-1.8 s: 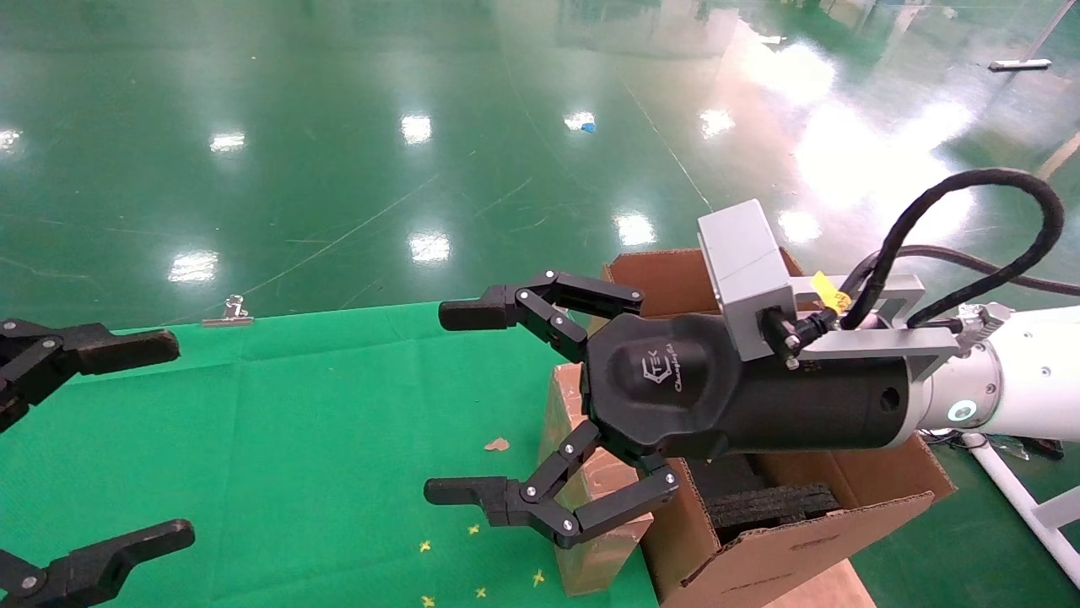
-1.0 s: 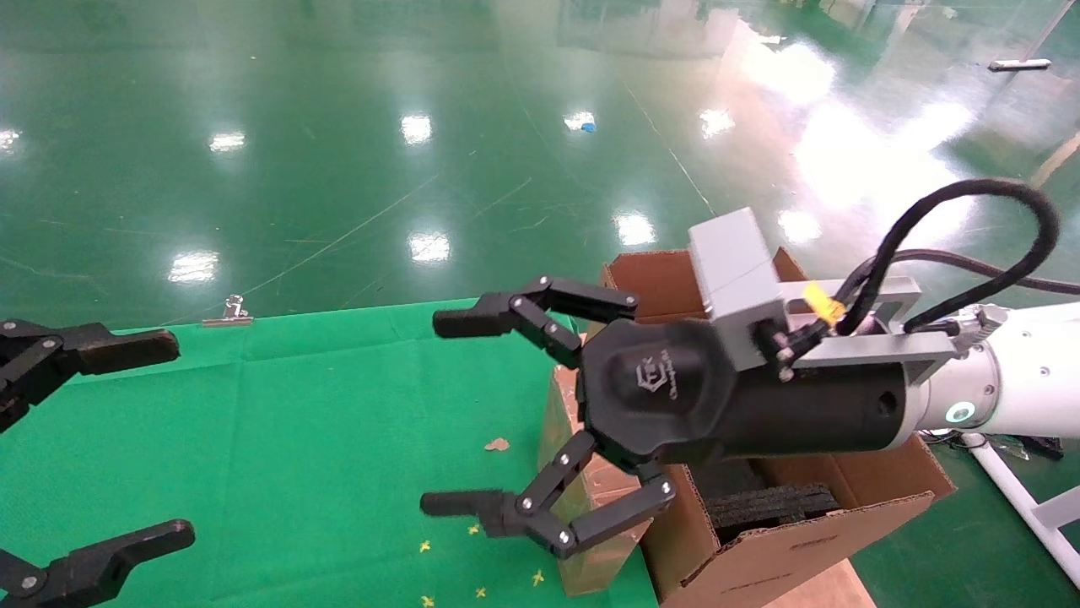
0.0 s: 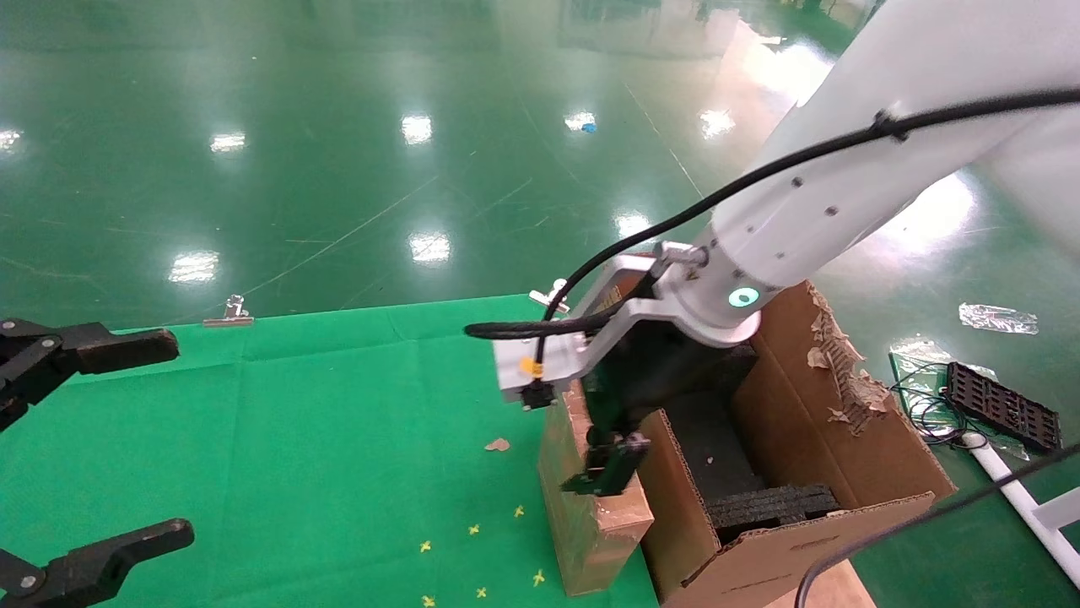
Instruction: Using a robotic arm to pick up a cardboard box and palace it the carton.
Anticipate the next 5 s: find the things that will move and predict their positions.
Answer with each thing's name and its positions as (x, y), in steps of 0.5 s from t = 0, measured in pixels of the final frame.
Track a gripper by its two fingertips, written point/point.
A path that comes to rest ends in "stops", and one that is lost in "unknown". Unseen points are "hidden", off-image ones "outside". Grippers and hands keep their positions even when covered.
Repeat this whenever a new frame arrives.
small brown cardboard box: (594, 478) (594, 478) (594, 478) (594, 478) (593, 477) (598, 476) (600, 479) (571, 405) (656, 285) (781, 268) (809, 357)
robot's left gripper: outside/(39, 427) outside/(39, 427) outside/(39, 427) outside/(39, 427) outside/(39, 427) outside/(39, 427) (56, 604)/(50, 434) (82, 559)/(76, 456) (93, 519)/(91, 484) stops
robot's right gripper: (567, 501)/(548, 420) (615, 504)/(593, 422) (618, 512)/(600, 430) (592, 476)/(617, 410) (566, 487)/(608, 439) (578, 507)/(617, 459) (597, 513)/(626, 473) (597, 467)/(609, 446) (669, 255)/(678, 247) (794, 307)/(805, 304) (829, 377)/(841, 375)

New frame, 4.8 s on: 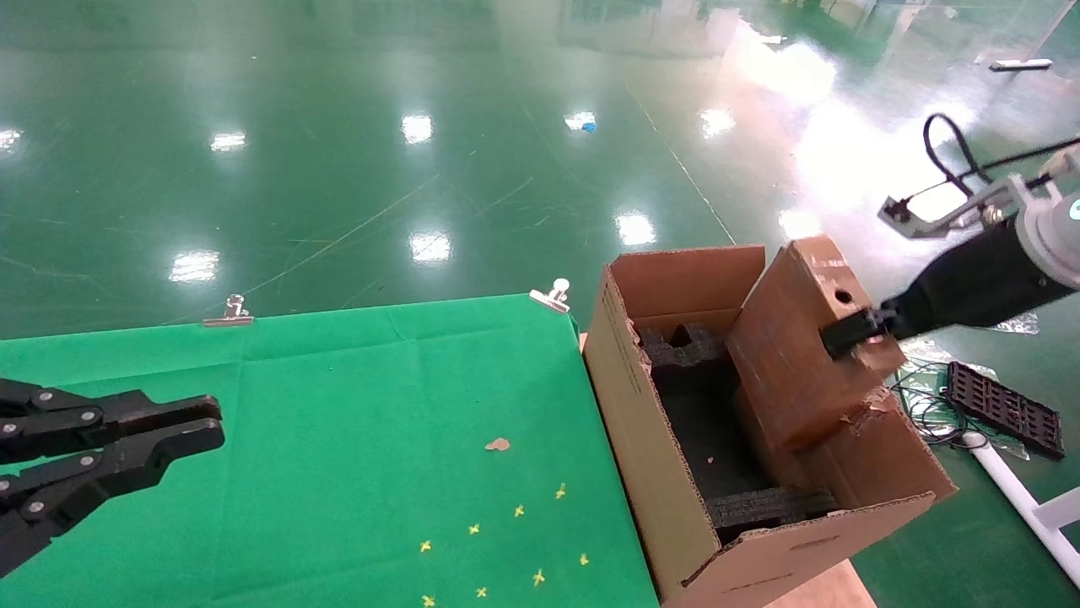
small brown cardboard box: (812, 346) (804, 372) (796, 398) (788, 424) (787, 415) (780, 418) (769, 429) (758, 439) stops
robot's left gripper: (94, 508)/(93, 494) (91, 531)/(88, 475) (72, 579)/(65, 445) outside/(43, 430) stops
robot's right gripper: (816, 354)/(828, 353) (838, 402)/(850, 401) (819, 435)/(830, 433) (802, 445)/(813, 442) (801, 430)/(814, 427) (796, 429)/(823, 422) (776, 369)/(821, 358) (766, 299)/(816, 285) (677, 312)/(718, 292) (564, 346)/(596, 314) (489, 376)/(514, 321)

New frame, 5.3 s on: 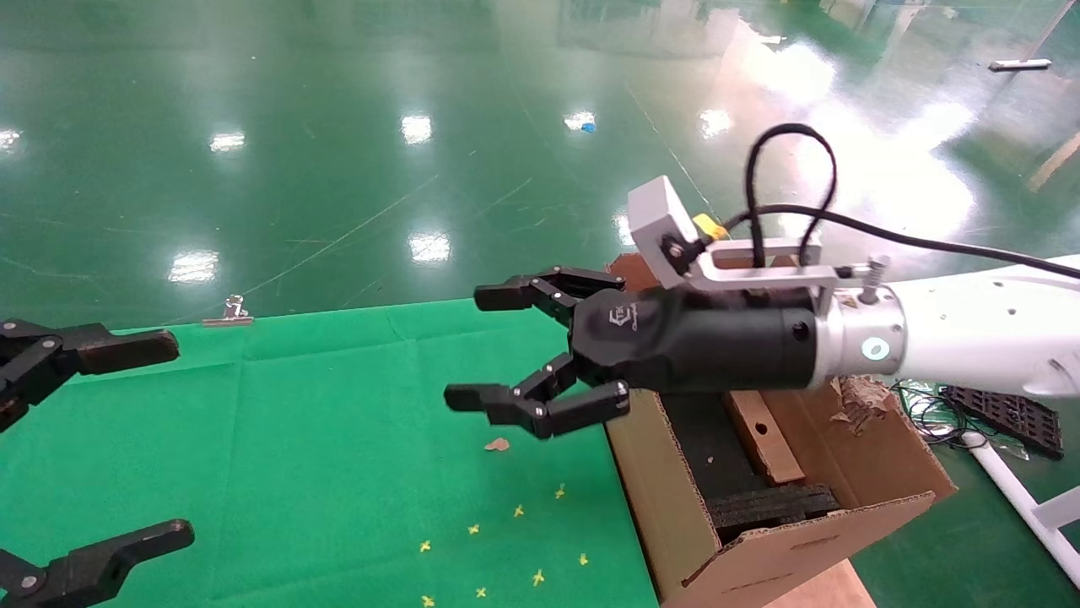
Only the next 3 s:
robot's right gripper: (463, 406)/(481, 325) (450, 493)/(455, 356) (451, 501)/(454, 359) (450, 494)/(455, 356) stops

